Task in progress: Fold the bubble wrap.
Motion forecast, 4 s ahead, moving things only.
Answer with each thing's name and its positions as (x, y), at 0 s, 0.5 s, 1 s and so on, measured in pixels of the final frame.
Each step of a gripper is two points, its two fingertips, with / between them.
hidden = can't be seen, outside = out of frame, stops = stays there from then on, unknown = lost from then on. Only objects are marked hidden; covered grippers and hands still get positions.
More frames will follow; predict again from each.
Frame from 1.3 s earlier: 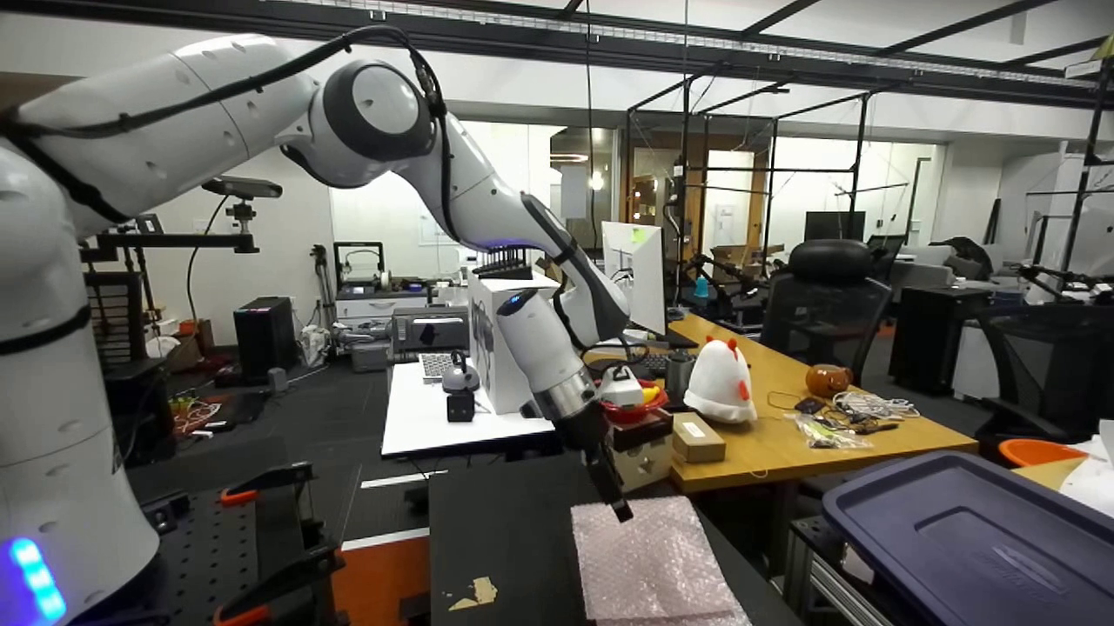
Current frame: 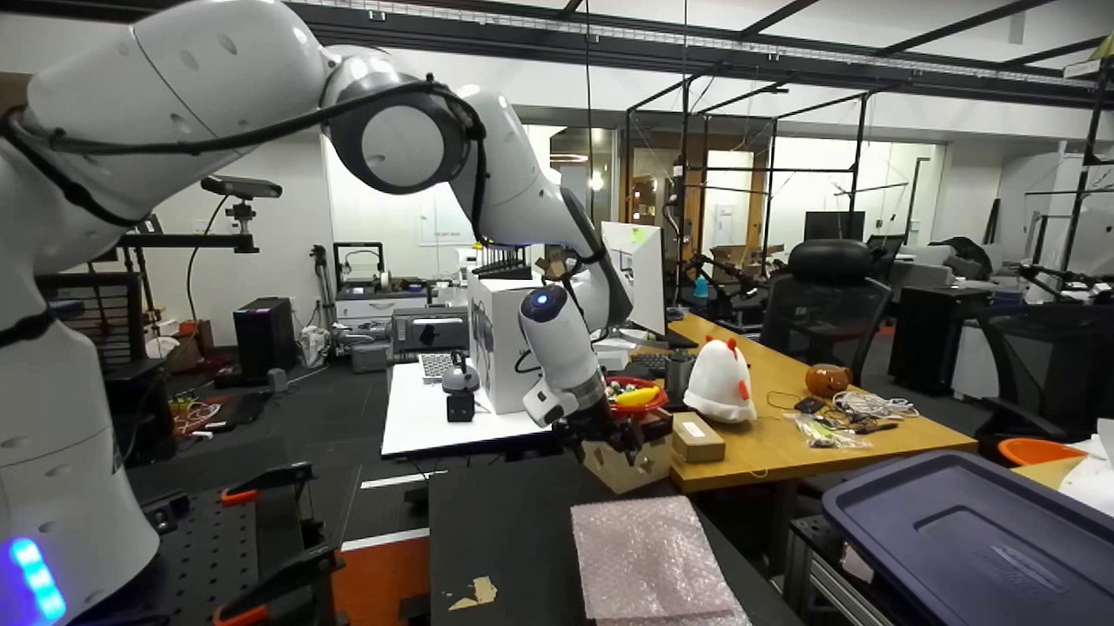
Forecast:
gripper: (582, 462)/(628, 463) (534, 541)/(585, 541) (520, 555)/(572, 551) (506, 561)/(558, 555) (484, 561)/(537, 556) (488, 515)/(539, 507) (487, 458)/(537, 453) (478, 415)/(521, 421) (491, 409)/(521, 426)

